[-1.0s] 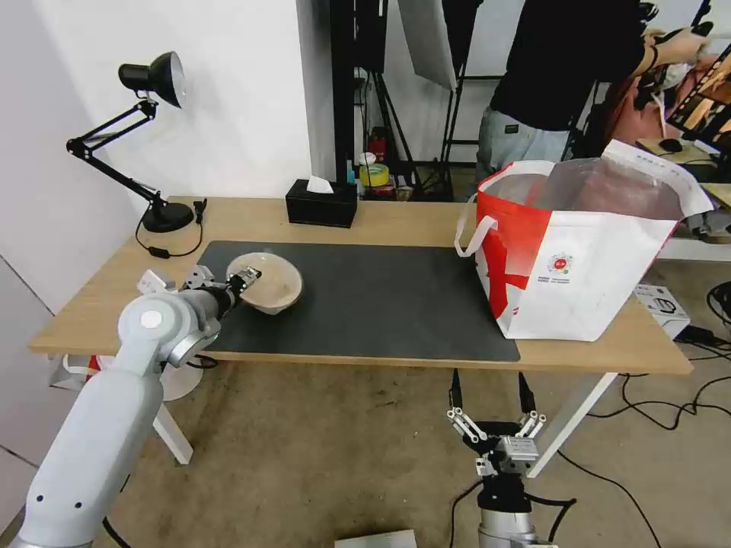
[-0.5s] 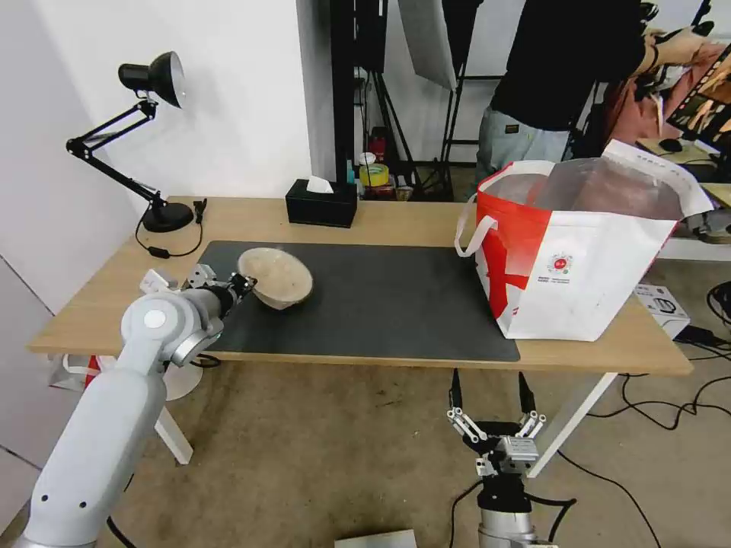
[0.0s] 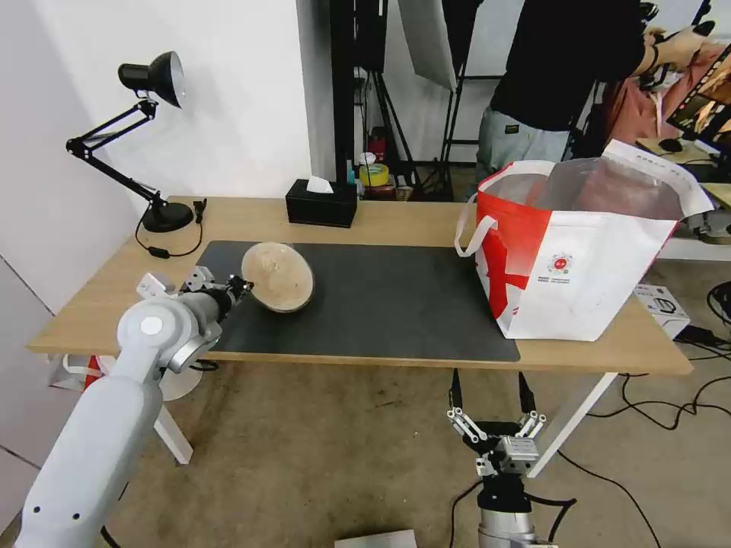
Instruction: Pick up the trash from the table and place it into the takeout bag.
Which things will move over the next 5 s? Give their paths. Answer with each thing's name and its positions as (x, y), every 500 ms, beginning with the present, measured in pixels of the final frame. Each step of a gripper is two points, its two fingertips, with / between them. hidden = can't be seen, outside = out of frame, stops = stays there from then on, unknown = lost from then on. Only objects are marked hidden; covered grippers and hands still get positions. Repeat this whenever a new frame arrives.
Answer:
beige paper bowl: (278, 277) (289, 207) (370, 109) (484, 47) (557, 72) (575, 130) (566, 145) (562, 159) (560, 175) (560, 182) hidden
robot's left gripper: (252, 284)/(252, 284) (251, 219)/(251, 219) (333, 89)/(333, 89) (460, 34)/(460, 34) (525, 81)/(525, 81) (536, 135)/(536, 135) (527, 141)/(527, 141) (526, 141)/(526, 141) (524, 175)/(524, 175) (525, 176)/(525, 176) (524, 170)/(534, 170)

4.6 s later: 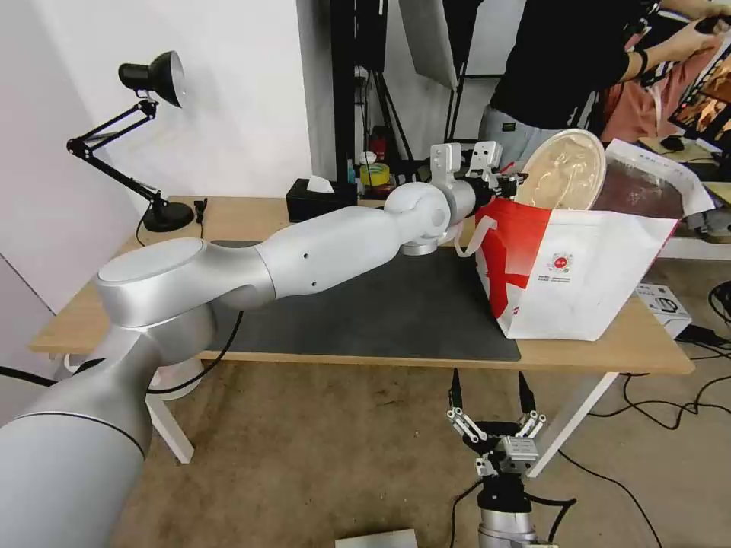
robot's left gripper: (526, 176)/(526, 176) (521, 168)/(539, 168) (509, 158)/(555, 157) (494, 99)/(553, 96) (379, 66)/(431, 76) (239, 115)/(293, 119) (241, 237)/(293, 247) (247, 305)/(301, 315) (241, 349)/(301, 354) (237, 367)/(299, 367) (234, 366)/(296, 366)

